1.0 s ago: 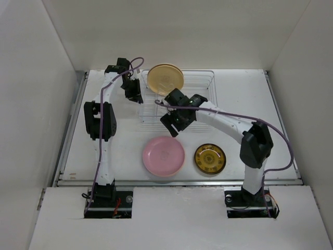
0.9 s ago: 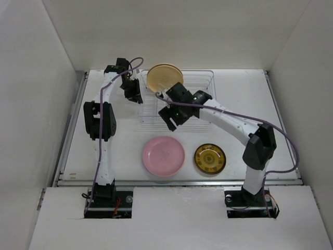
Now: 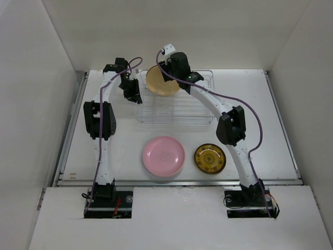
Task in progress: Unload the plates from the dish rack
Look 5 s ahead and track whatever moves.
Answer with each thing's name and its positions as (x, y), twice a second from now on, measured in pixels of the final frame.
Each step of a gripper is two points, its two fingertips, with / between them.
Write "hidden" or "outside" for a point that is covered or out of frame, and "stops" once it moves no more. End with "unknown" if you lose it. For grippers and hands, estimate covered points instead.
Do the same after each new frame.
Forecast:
yellow plate: (164, 80) (164, 80) (164, 80) (164, 80) (164, 80) (162, 80) (160, 79) (162, 78) (163, 67) (163, 70) (165, 118)
robot's right gripper: (164, 73)/(172, 69) (164, 81)/(166, 80) (167, 70)/(178, 66) (172, 72)/(180, 69) (172, 75)/(179, 73) (176, 86)/(181, 85) (172, 80)/(178, 78) (174, 75)/(176, 75) (179, 77)/(180, 77) (178, 64)/(178, 64) (185, 113)/(185, 113)

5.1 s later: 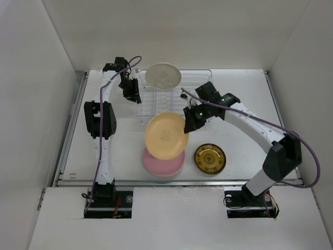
yellow plate: (166, 135) (163, 155) stops
cream plate: (163, 77) (163, 77) (163, 77) (162, 77) (160, 74) (161, 60) (165, 65) (165, 128) (164, 148) (163, 155) (163, 155)
robot's left gripper: (139, 103)/(140, 102) (139, 103)/(140, 102) (139, 103)/(140, 102) (138, 103)/(139, 103) (137, 103)/(139, 103) (137, 103)/(139, 103) (138, 103)/(139, 103) (137, 104)/(142, 103) (130, 108)/(145, 104) (115, 97)/(133, 97) (67, 112)/(90, 107)
robot's right gripper: (185, 132)/(185, 131) (180, 147)/(187, 144) (167, 111)/(179, 105) (168, 72)/(180, 67) (173, 71)/(174, 71) (176, 63)/(177, 62) (180, 62)/(181, 62) (183, 139)/(184, 139) (177, 151)/(185, 147) (182, 135)/(194, 130) (259, 101)/(280, 114)

